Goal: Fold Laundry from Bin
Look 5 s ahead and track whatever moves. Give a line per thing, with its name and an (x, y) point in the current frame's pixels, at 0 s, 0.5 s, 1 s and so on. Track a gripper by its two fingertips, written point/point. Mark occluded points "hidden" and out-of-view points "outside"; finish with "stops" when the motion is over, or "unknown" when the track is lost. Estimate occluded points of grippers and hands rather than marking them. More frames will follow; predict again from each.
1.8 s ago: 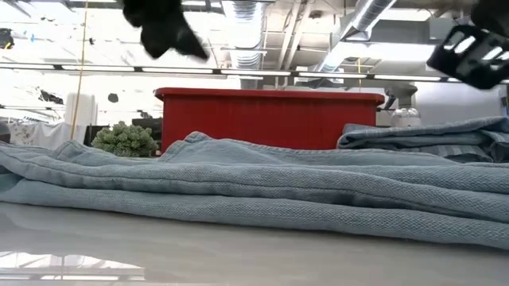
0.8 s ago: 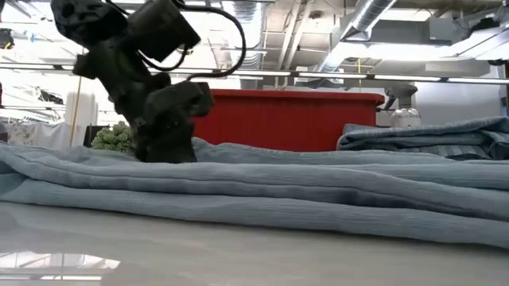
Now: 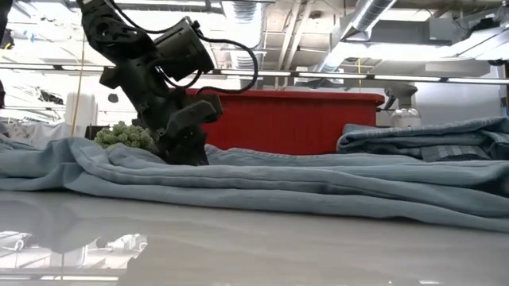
light blue jeans: (251, 182) (248, 180) (237, 181) (230, 181) (229, 181) (231, 179) (241, 171) (249, 163) (227, 148) (210, 162) (211, 159)
robot's left gripper: (190, 207)/(190, 207) (190, 205)/(190, 205) (118, 152)/(118, 152) (113, 146)/(113, 146) (111, 146)/(111, 146) (111, 145)/(111, 145) (122, 131)/(122, 131) (137, 115)/(137, 115) stops
robot's right gripper: outside outside outside outside outside outside outside (424, 93)/(423, 93) (292, 39)/(292, 39) (231, 93)/(231, 93) (248, 25)/(241, 47)

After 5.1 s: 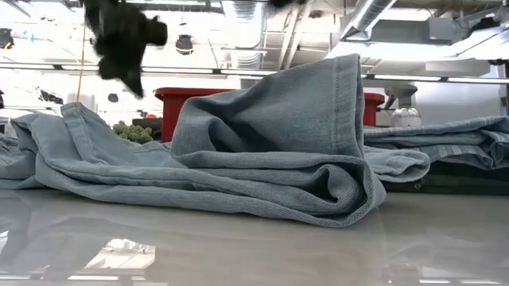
light blue jeans: (212, 157) (212, 157) (212, 157) (211, 159) (213, 157) (203, 161) (196, 149) (188, 146) (184, 147) (183, 155) (182, 163)
robot's left gripper: (144, 99)/(144, 99) outside (297, 3)/outside (353, 80)/(339, 62) (342, 83)/(342, 83) (292, 98)/(292, 98) (235, 56)/(235, 56) (186, 48)/(186, 48) (176, 40)/(176, 40) (177, 17)/(177, 17) (129, 37)/(129, 37)
robot's right gripper: outside/(268, 13) outside outside outside outside outside outside outside outside (296, 72)/(299, 91) (297, 78)/(297, 95)

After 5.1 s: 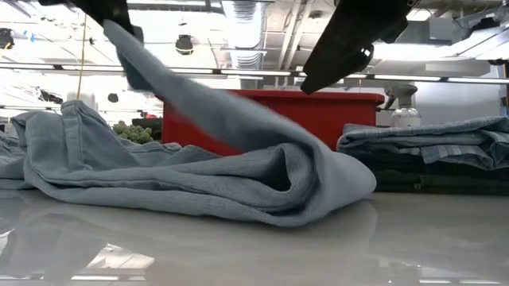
light blue jeans: (181, 164) (180, 167) (179, 172) (180, 175) (180, 176) (183, 179) (183, 177) (183, 176) (183, 175) (237, 172) (301, 173)
robot's left gripper: (132, 43)/(132, 43) (91, 86)/(91, 86) (87, 104)/(88, 104) (90, 50)/(96, 49) (160, 75)/(161, 74) (143, 162)/(143, 162) (150, 173)/(150, 173) (150, 173)/(150, 173) (150, 174)/(150, 174) (208, 85)/(208, 85) (205, 82)/(205, 82)
robot's right gripper: (299, 81)/(298, 98) (300, 144)/(294, 155) (313, 191)/(303, 198) (325, 214)/(316, 216) (316, 207)/(309, 212) (287, 65)/(280, 97) (411, 78)/(342, 80) (354, 216)/(304, 191) (321, 208)/(317, 205) outside outside

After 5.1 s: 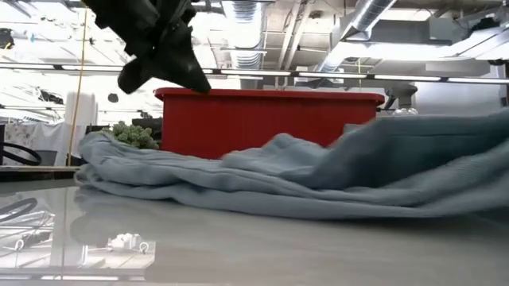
light blue jeans: (314, 173) (322, 173) (327, 176) (339, 182) (345, 180) (350, 173) (353, 167) (352, 154) (353, 148) (341, 136) (325, 123)
robot's left gripper: (209, 86)/(209, 86) (310, 40)/(310, 40) (359, 146)/(359, 146) (348, 167)/(348, 167) (373, 128)/(373, 128) (390, 111)/(390, 111) (442, 141)/(442, 141) (453, 136)/(453, 136) (411, 118)/(411, 118) (204, 63)/(204, 63) (164, 155)/(164, 155)

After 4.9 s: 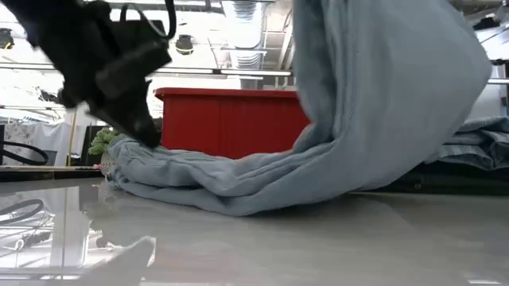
light blue jeans: (328, 124) (315, 119) (290, 122) (280, 125) (270, 129) (262, 130) (251, 137) (248, 145) (244, 153) (241, 159) (241, 159)
robot's left gripper: (157, 143)/(157, 143) (169, 176)/(169, 176) (194, 195)/(194, 195) (194, 161)/(194, 161) (94, 102)/(94, 102) (27, 98)/(27, 98) (37, 98)/(37, 98) (39, 98)/(39, 98) (125, 92)/(125, 92) outside outside
robot's right gripper: outside outside outside outside outside (194, 38)/(192, 38) (182, 58)/(181, 58) (176, 49)/(171, 48) (203, 2)/(195, 6) outside outside

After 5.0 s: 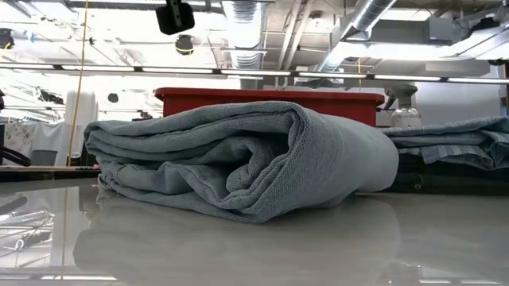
light blue jeans: (241, 159) (241, 159) (241, 159) (239, 159) (235, 159) (233, 160) (232, 164) (231, 167) (230, 168) stops
robot's left gripper: outside outside (190, 68)/(190, 68) (187, 150)/(187, 150) (165, 192)/(165, 192) (187, 157)/(187, 157) (187, 161)/(187, 161) (184, 167)/(184, 167) (183, 171)/(183, 171) stops
robot's right gripper: outside outside (296, 74)/(296, 75) (283, 137)/(284, 137) (285, 210)/(285, 210) (279, 105)/(279, 105) (206, 88)/(206, 88) (220, 255)/(220, 255) (283, 46)/(283, 46) (331, 105)/(331, 105) (313, 184)/(313, 184)

